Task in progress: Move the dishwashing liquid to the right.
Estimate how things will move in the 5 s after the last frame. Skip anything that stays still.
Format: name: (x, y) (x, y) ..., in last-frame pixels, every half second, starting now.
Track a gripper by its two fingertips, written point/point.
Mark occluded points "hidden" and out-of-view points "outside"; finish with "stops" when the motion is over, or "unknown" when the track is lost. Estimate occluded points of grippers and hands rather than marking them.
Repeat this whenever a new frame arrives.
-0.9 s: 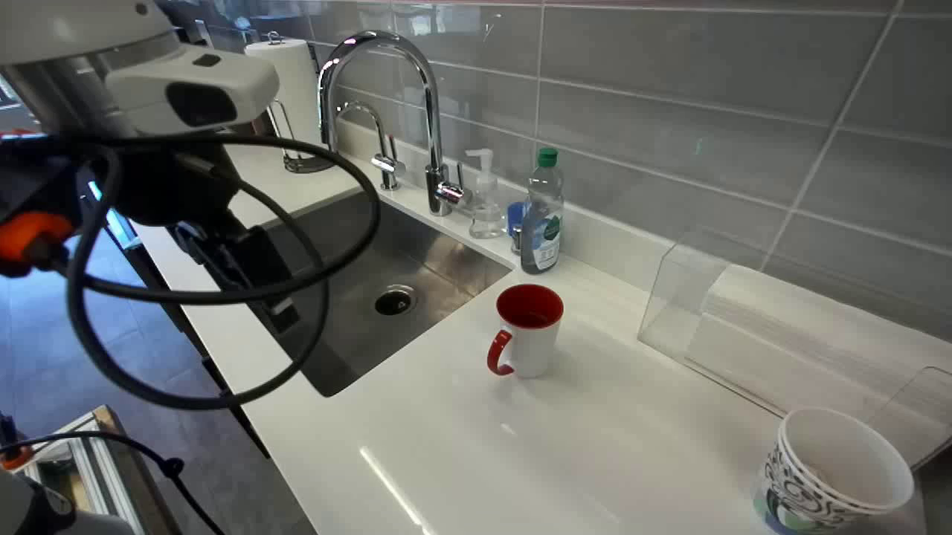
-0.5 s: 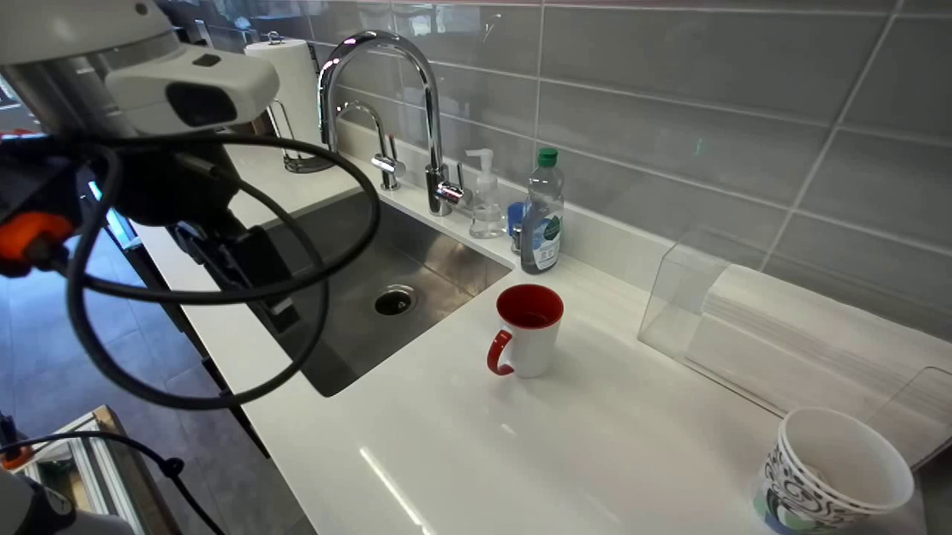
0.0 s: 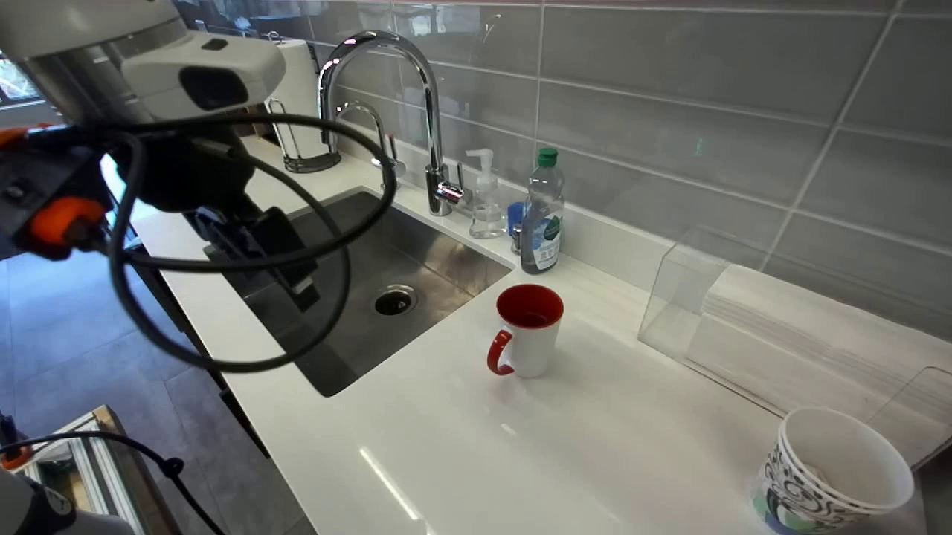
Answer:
dish soap bottle with green cap: (541, 214) (541, 214) (541, 214) (541, 214) (541, 214) (541, 214) (541, 214) (541, 214) (542, 214) (542, 214) (560, 215)
gripper: (309, 306)/(260, 277) (377, 246)/(333, 225) (450, 209)/(409, 188) (502, 182)/(463, 163) (506, 180)/(467, 162) (514, 193)/(476, 174) (536, 197)/(498, 178) (553, 189)/(516, 173) (560, 196)/(528, 181) (558, 193)/(537, 183) (575, 188)/(553, 178)

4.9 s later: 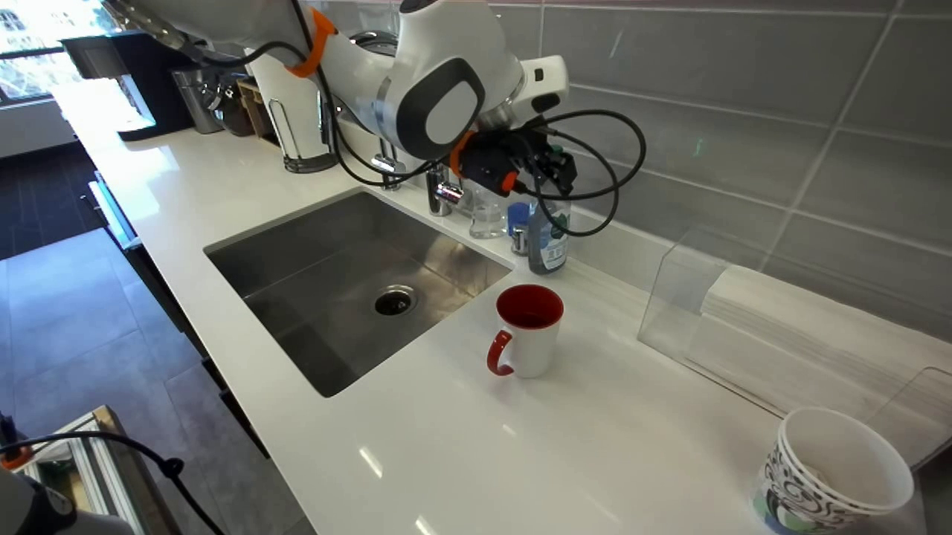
dish soap bottle with green cap: (550, 214) (588, 219) (609, 225) (613, 233) (626, 241) (634, 247) stops
gripper: (566, 192)/(544, 182) (609, 187)/(587, 175) (632, 203)/(609, 188) (636, 218)/(613, 203) (647, 219)/(621, 204) (661, 230)/(635, 214) (669, 232)/(629, 208) (651, 239)/(608, 209) (535, 202)/(506, 174) (439, 181)/(427, 154) (390, 178)/(381, 153)

